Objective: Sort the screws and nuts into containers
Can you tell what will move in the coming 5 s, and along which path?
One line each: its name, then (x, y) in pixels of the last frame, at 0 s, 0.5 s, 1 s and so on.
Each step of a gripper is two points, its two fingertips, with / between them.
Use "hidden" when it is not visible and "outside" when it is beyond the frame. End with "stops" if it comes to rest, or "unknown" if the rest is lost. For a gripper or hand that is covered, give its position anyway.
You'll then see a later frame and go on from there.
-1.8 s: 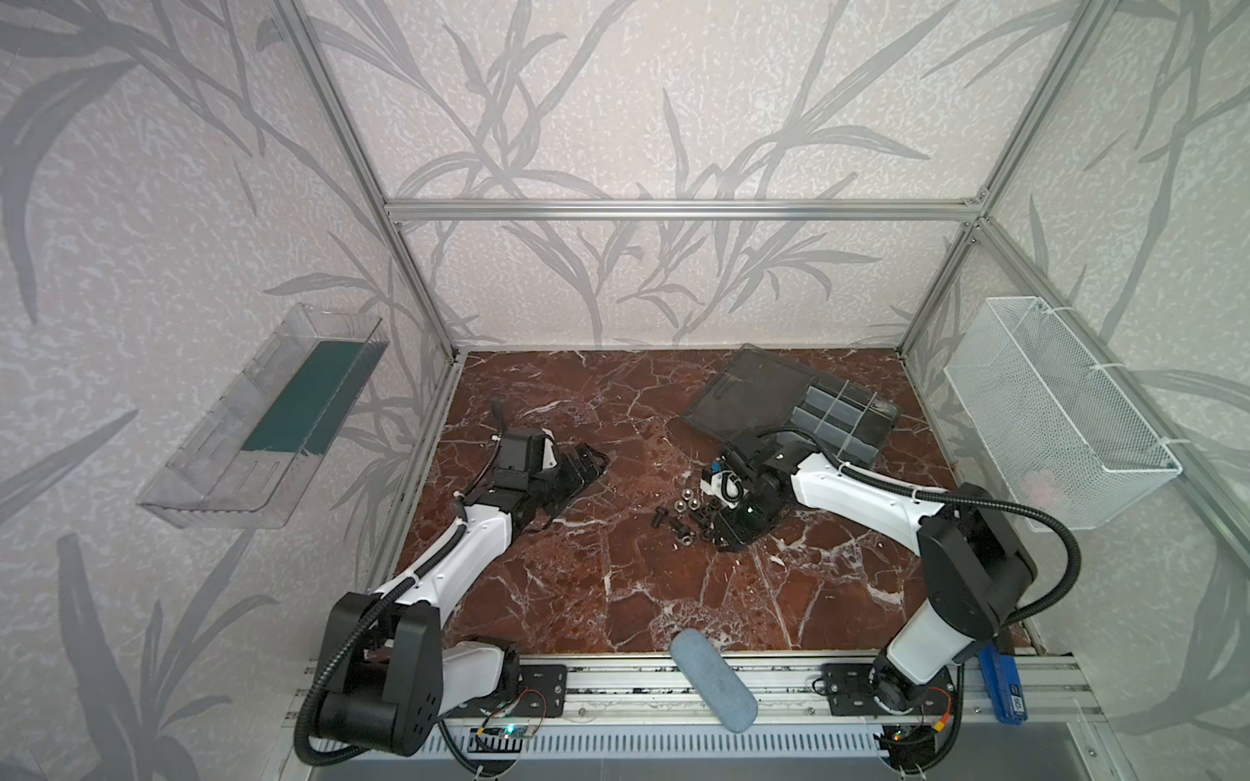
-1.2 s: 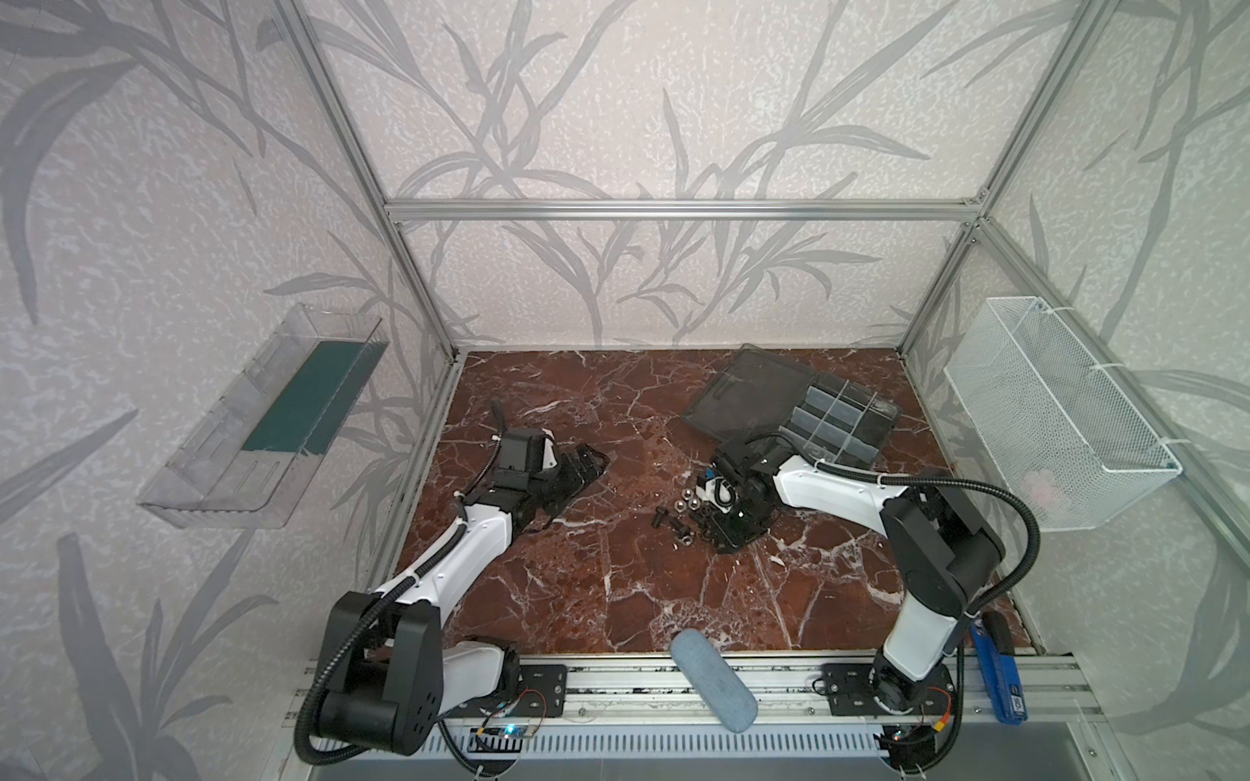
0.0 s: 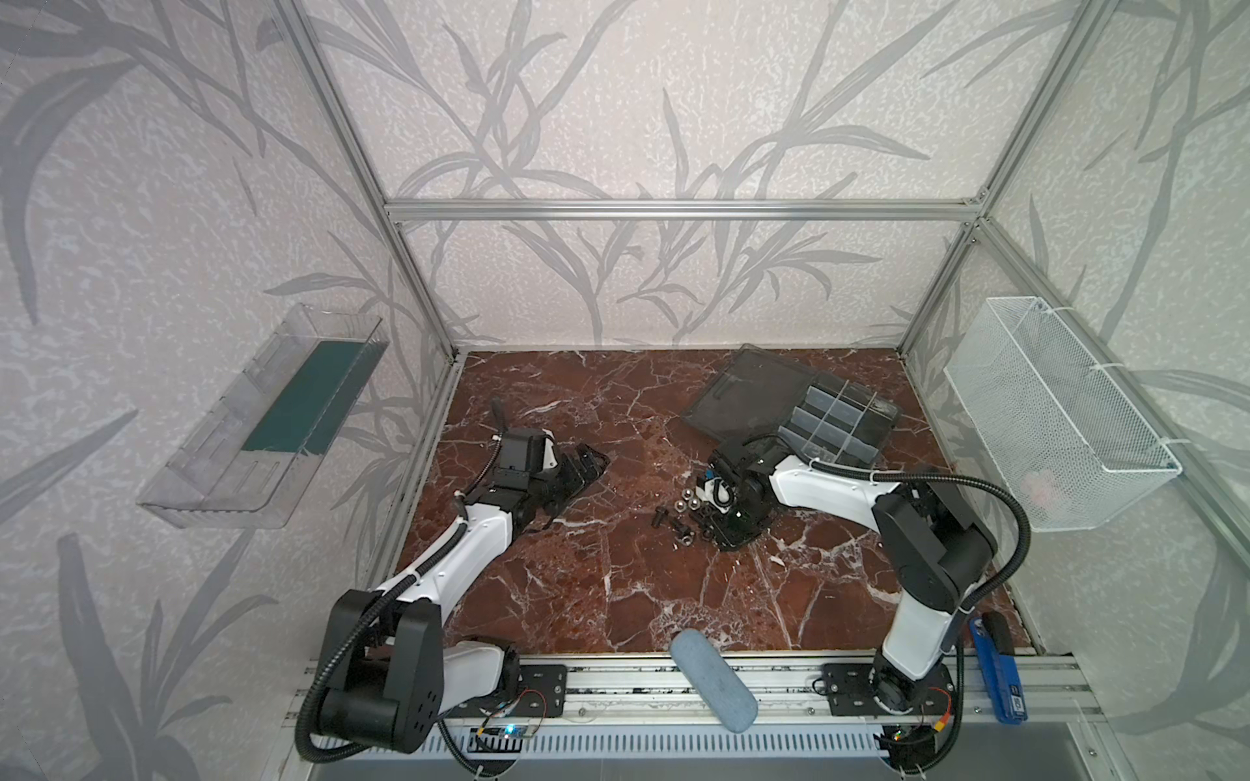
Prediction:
robot's right gripper: (720, 550)/(726, 546) (723, 546)/(724, 545) (745, 507)/(746, 506) (820, 447)/(822, 447) (833, 442)/(835, 442) (836, 446)/(838, 446) (826, 445)/(845, 446) (802, 440)/(824, 440) (753, 506)/(774, 504) (729, 511)/(748, 511) (714, 510)/(730, 509)

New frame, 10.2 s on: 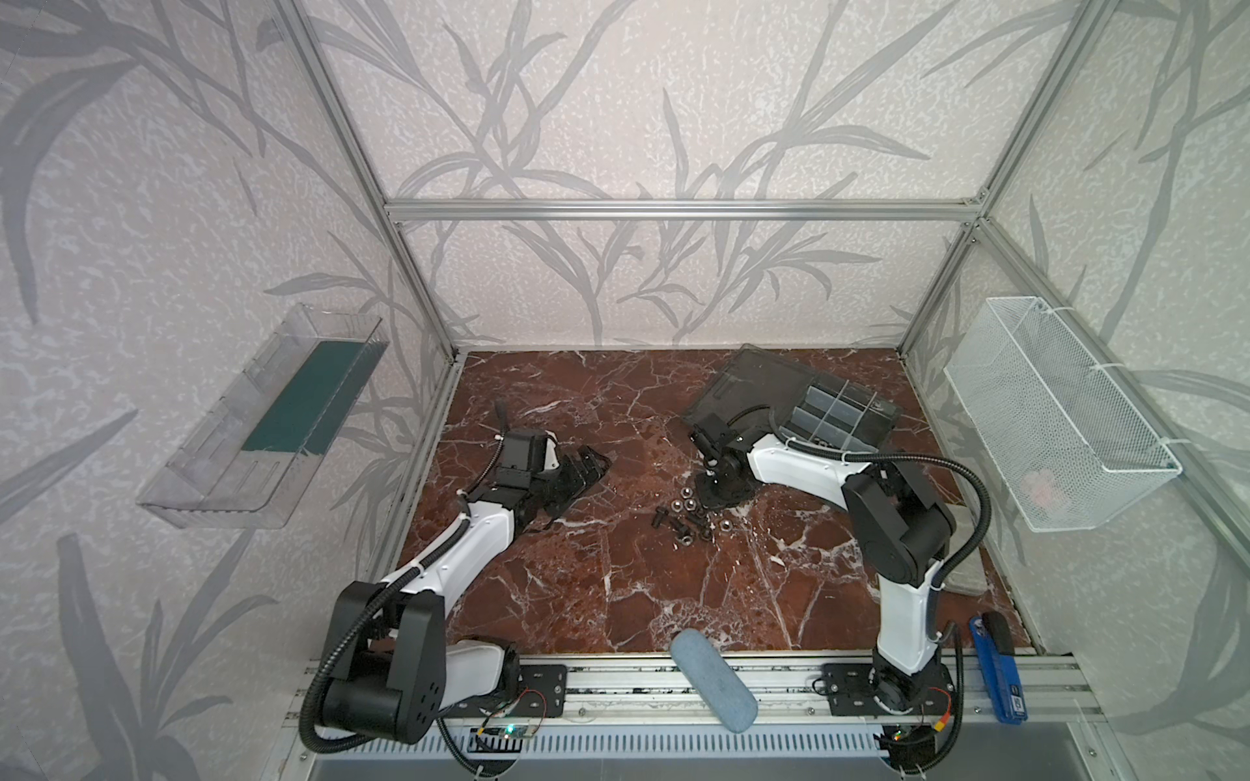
robot's right gripper: (713, 503)/(715, 502) (789, 429)/(791, 429) (829, 425)/(831, 425) (831, 427)/(834, 427) (820, 432)/(842, 435) (777, 436)/(801, 435) (735, 508)/(758, 502) (701, 542)/(721, 530) (678, 544)/(696, 529) stops

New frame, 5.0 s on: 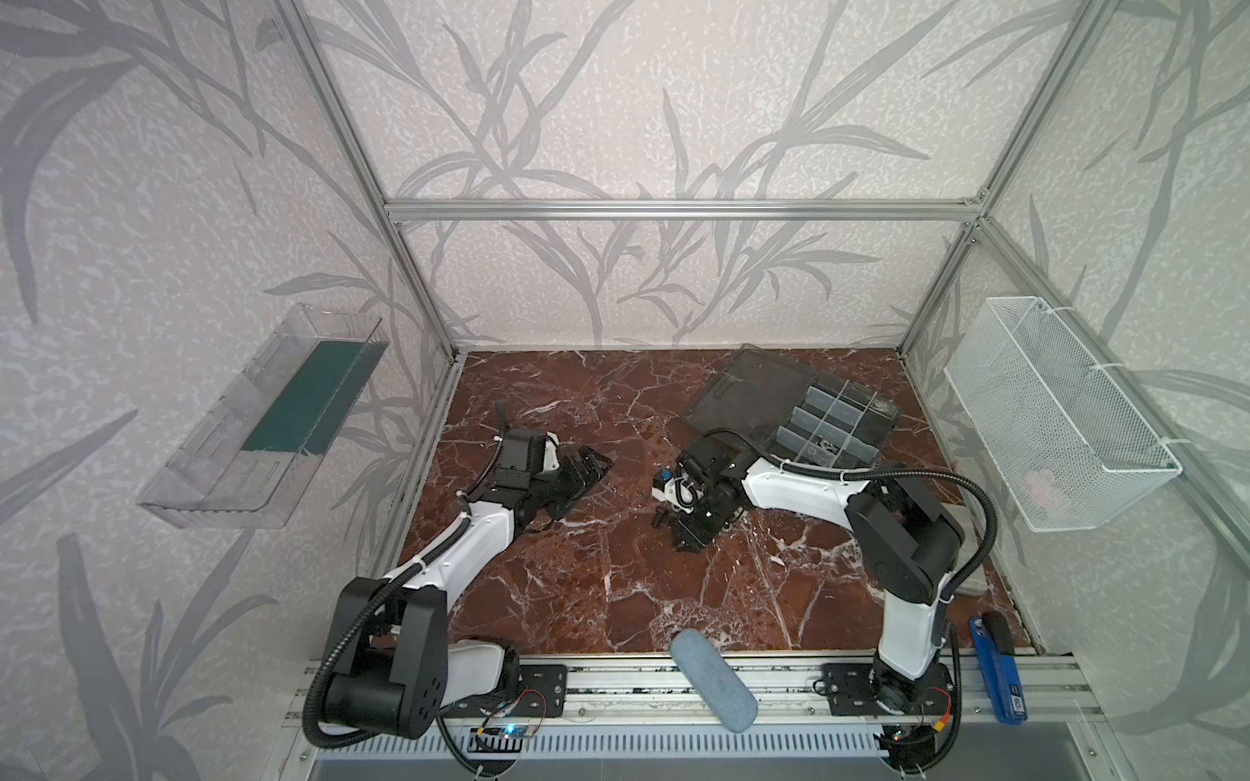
robot's right gripper: (676, 550)/(689, 535) (677, 556)/(689, 541) (679, 565)/(687, 545) (676, 561)/(684, 541) (672, 561)/(677, 547) (674, 559)/(677, 551) (680, 553)/(681, 551) (727, 461)/(728, 459) (813, 413)/(815, 412) (832, 431)/(834, 431) (824, 434)/(838, 432)

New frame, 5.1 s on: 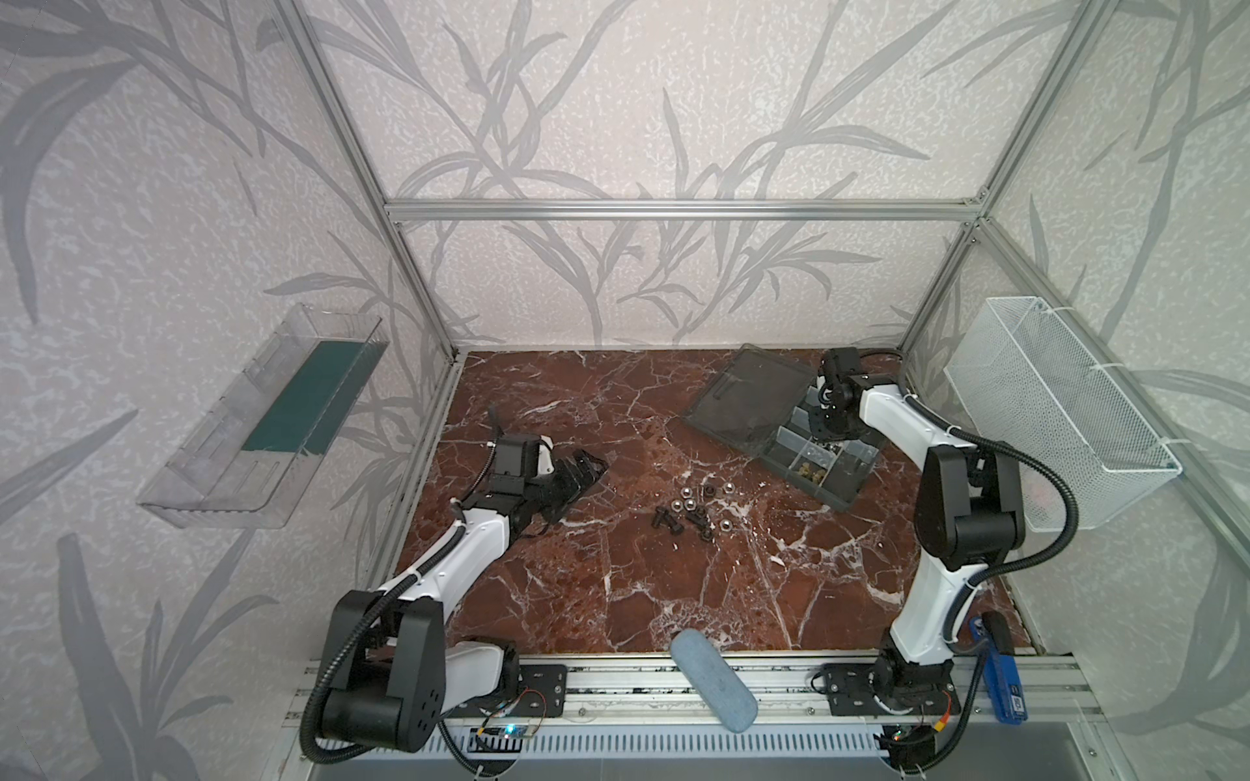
robot's right gripper: (821, 434)/(838, 432) (787, 424)/(808, 421) (753, 474)/(777, 473) (746, 498)/(770, 496) (729, 516)/(753, 514) (716, 523)/(739, 519) (720, 527)/(735, 524) (725, 522)/(735, 520) (808, 416)/(819, 417) (831, 410)/(841, 412) (843, 404)/(853, 406)

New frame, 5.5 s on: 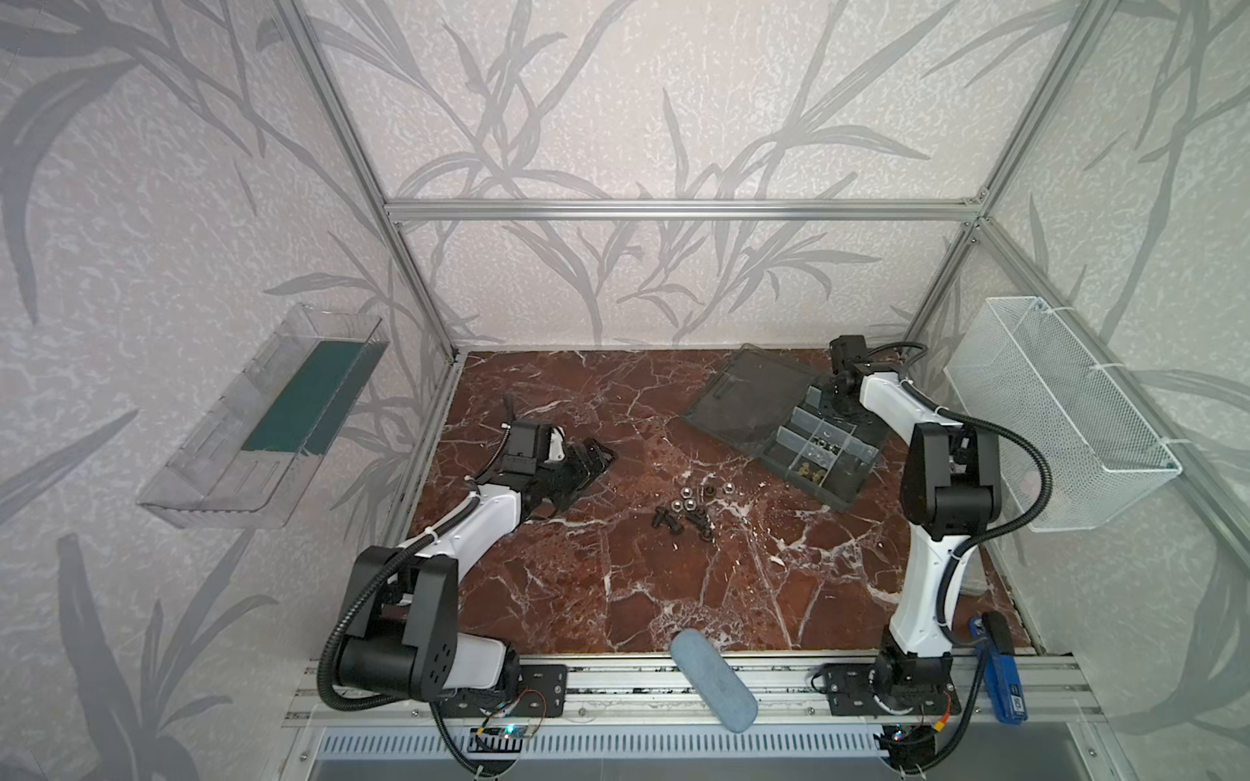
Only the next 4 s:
robot's right gripper: (836, 412)/(850, 415) (826, 415)/(848, 419) (758, 435)/(780, 433) (726, 477)/(746, 472) (722, 491)/(740, 485) (722, 494)/(736, 488) (724, 494)/(734, 488) (724, 488)/(733, 484) (790, 417)/(800, 416)

